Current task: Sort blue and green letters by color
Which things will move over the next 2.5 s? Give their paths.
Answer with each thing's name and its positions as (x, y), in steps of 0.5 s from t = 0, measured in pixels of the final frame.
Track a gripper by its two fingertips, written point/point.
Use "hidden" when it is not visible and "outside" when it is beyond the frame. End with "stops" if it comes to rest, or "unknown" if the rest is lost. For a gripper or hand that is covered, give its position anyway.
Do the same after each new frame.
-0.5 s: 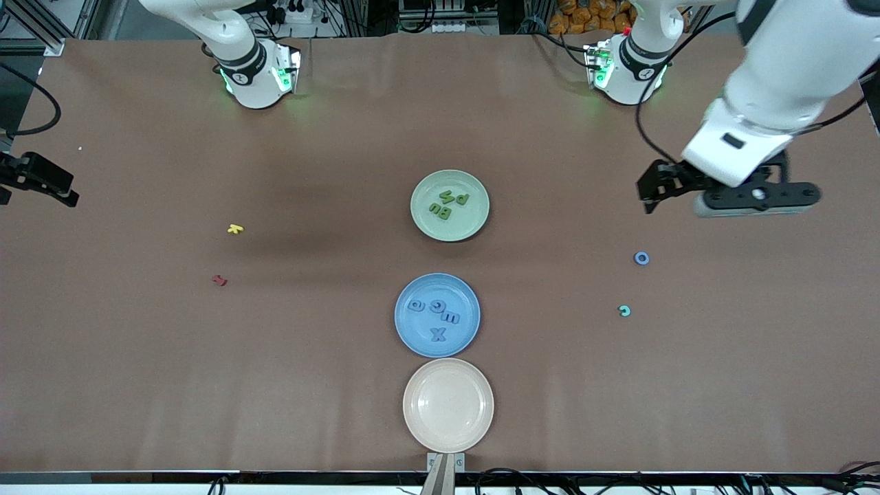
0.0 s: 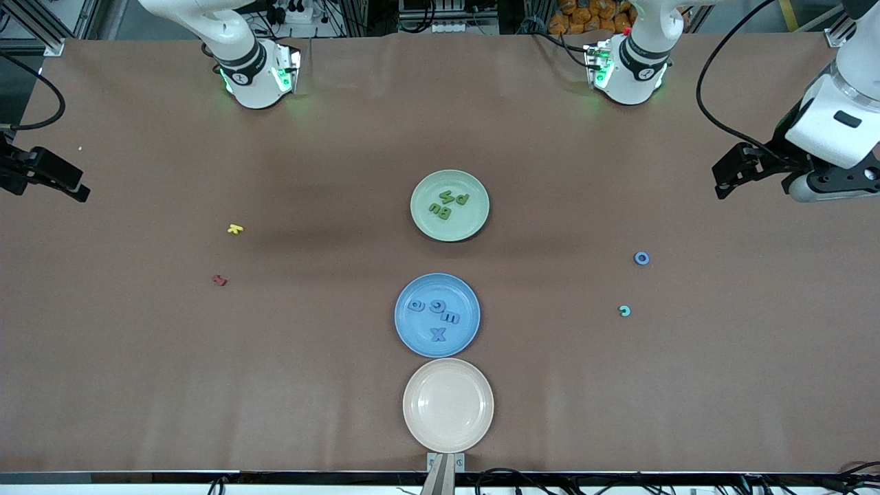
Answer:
robot's left gripper: (720, 197)/(781, 191) (716, 169)/(774, 164) (737, 161)/(797, 158) (744, 162)/(805, 161) stops
robot's right gripper: (27, 191)/(85, 197) (34, 197)/(90, 203) (36, 207)/(91, 213) stops

